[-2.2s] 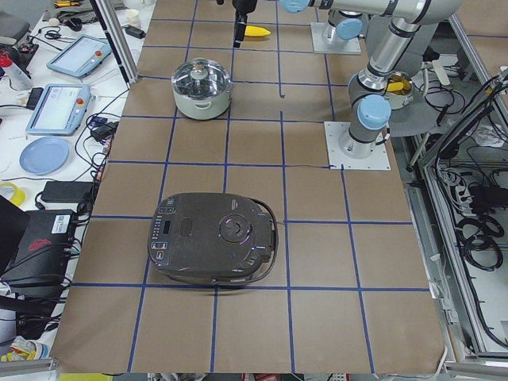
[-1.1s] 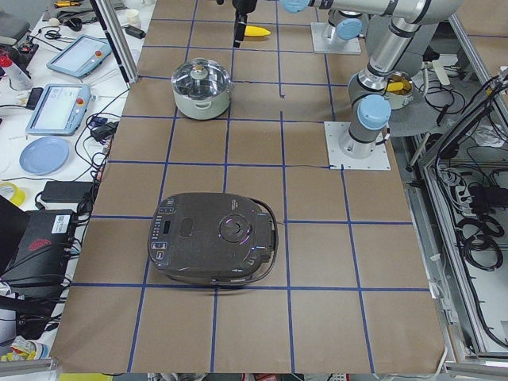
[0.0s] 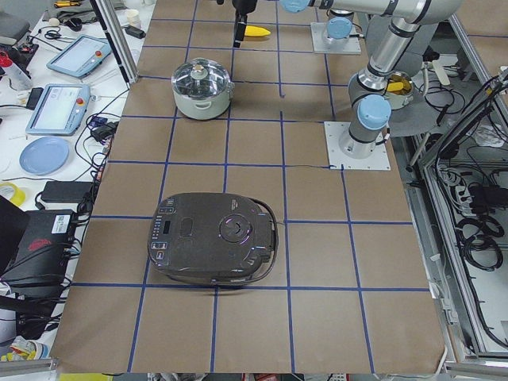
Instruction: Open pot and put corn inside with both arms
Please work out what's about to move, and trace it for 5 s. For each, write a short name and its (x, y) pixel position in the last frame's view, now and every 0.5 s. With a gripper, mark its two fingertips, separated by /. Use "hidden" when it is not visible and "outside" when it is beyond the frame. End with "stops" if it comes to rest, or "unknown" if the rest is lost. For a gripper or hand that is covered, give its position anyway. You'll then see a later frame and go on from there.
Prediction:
glass pot lid: (200, 77) (200, 77) (200, 77) (200, 77) (200, 77) (196, 74) (192, 71) (187, 101) (185, 131) (195, 142) (205, 152)
yellow corn cob: (254, 32) (254, 32) (254, 32) hidden hidden hidden hidden hidden (215, 18) (208, 39) (201, 59)
robot's left gripper: (236, 49)/(236, 32) (236, 49)/(236, 32) (228, 59)/(228, 42) (210, 76)/(210, 60) (200, 77)/(201, 63) (200, 79)/(202, 66) (193, 70)/(195, 63) (177, 89)/(181, 81) (182, 133)/(189, 124) (203, 153)/(208, 145) (212, 160)/(218, 149)
robot's right gripper: (243, 20)/(245, 11) (248, 34)/(250, 24) (249, 39)/(251, 29) (248, 40)/(249, 32) (247, 39)/(249, 34) (245, 34)/(245, 31) (239, 25)/(240, 22) (226, 12)/(226, 8) (207, 27)/(207, 23) (194, 55)/(196, 52) (193, 79)/(195, 75)

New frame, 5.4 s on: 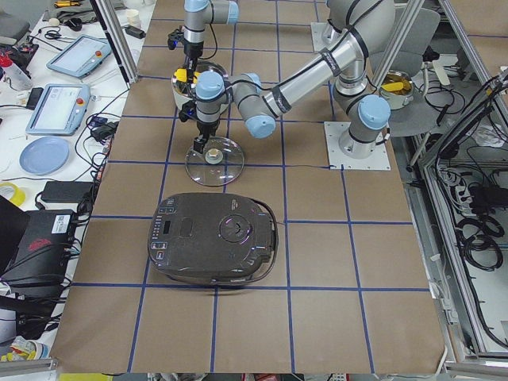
yellow corn cob: (195, 77) (199, 83) (200, 85) stops
robot's left gripper: (202, 154)/(213, 137) (192, 120)/(204, 103) (215, 82)/(223, 65) (236, 66)/(238, 48) (233, 55)/(234, 38) (236, 54)/(237, 38) (237, 54)/(238, 38) (236, 54)/(237, 38) stops
robot's right gripper: (191, 85)/(193, 81) (193, 89)/(194, 85) (192, 90)/(195, 79) (193, 73)/(195, 62) (206, 26)/(206, 16) outside outside outside outside stops

